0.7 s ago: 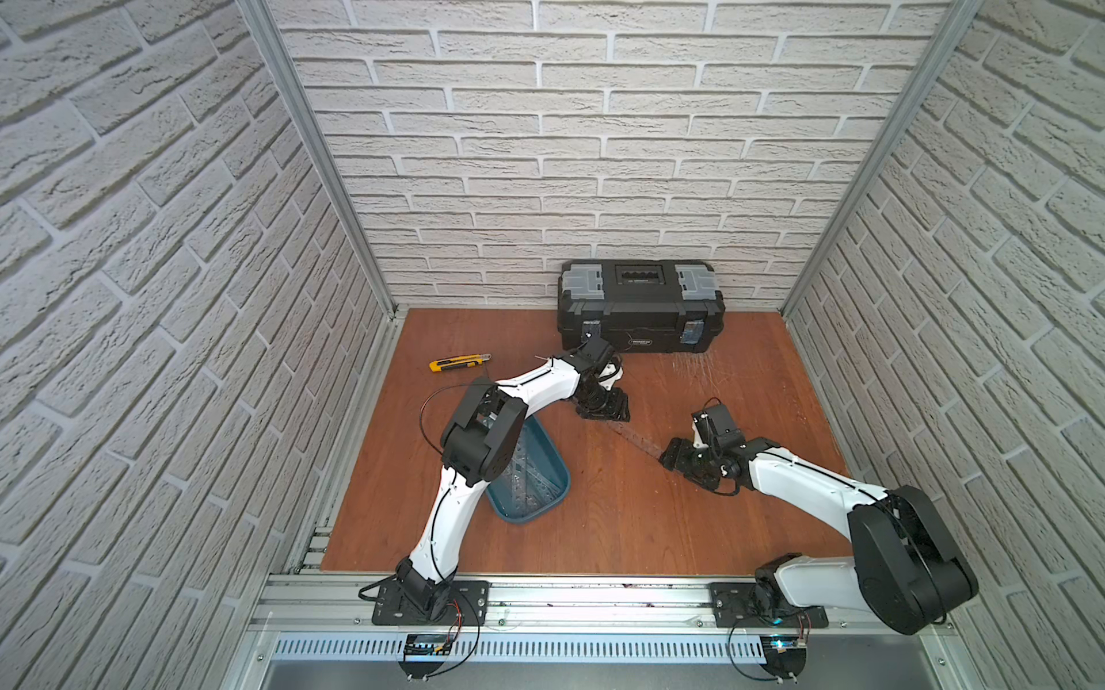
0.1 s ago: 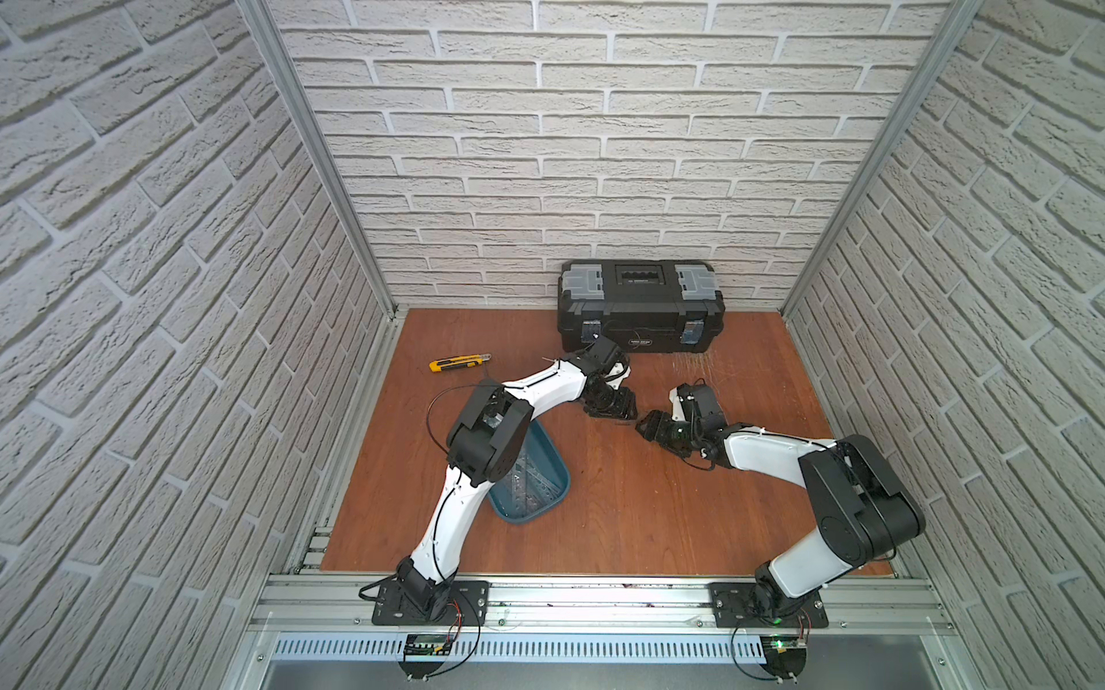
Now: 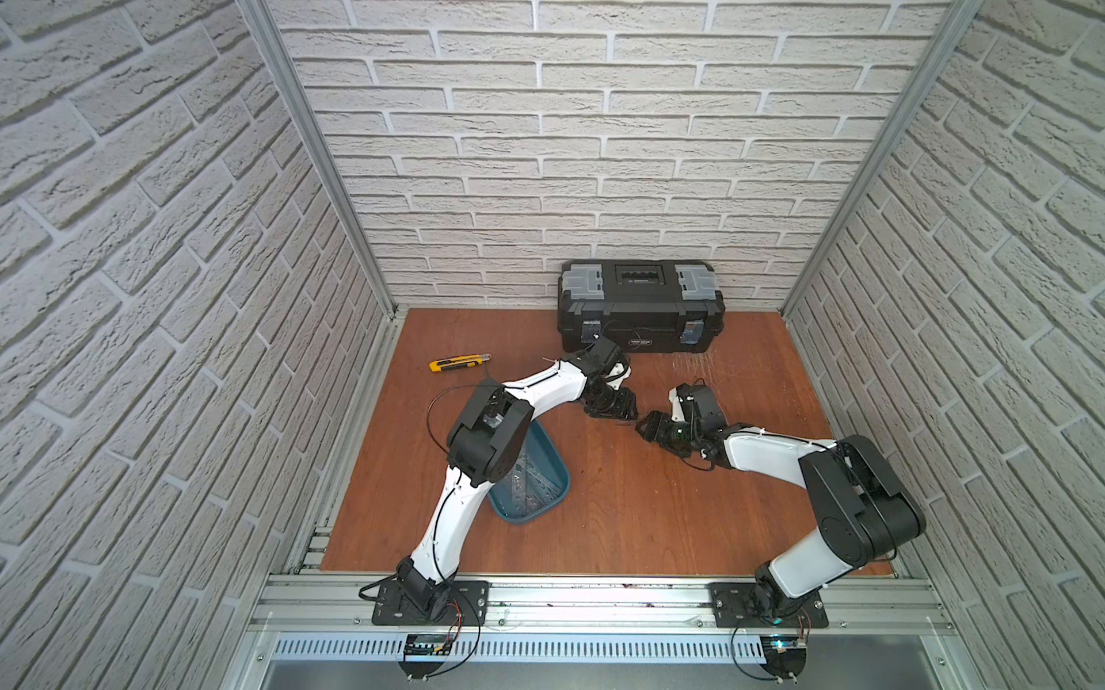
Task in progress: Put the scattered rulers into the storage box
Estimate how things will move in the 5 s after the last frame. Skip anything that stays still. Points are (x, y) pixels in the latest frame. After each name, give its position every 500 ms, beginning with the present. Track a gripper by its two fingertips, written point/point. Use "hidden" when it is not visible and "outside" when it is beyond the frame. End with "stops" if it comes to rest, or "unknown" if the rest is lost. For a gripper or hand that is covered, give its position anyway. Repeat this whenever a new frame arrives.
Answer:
clear plastic ruler: (635, 428) (641, 423) (648, 423) (642, 401) (558, 399) (531, 421) (524, 448) (520, 464) stops
robot's left gripper: (618, 418)/(638, 420) (616, 421)/(636, 423) (604, 424)/(626, 426) (583, 385)/(607, 386) (487, 365)/(515, 360) (461, 385)/(490, 377) (459, 385)/(488, 376) (439, 372)/(483, 361) (412, 361)/(455, 349) (402, 436)/(444, 426) (416, 411)/(457, 408)
robot's right gripper: (637, 431)/(657, 441) (666, 449)/(667, 449) (673, 461)/(675, 461) (661, 458)/(662, 458) (572, 467)/(573, 467) (543, 492)/(544, 491) (534, 480)/(553, 472) (617, 375)/(643, 369) (704, 340)/(752, 342) (713, 410)/(756, 413) (704, 400)/(744, 400)

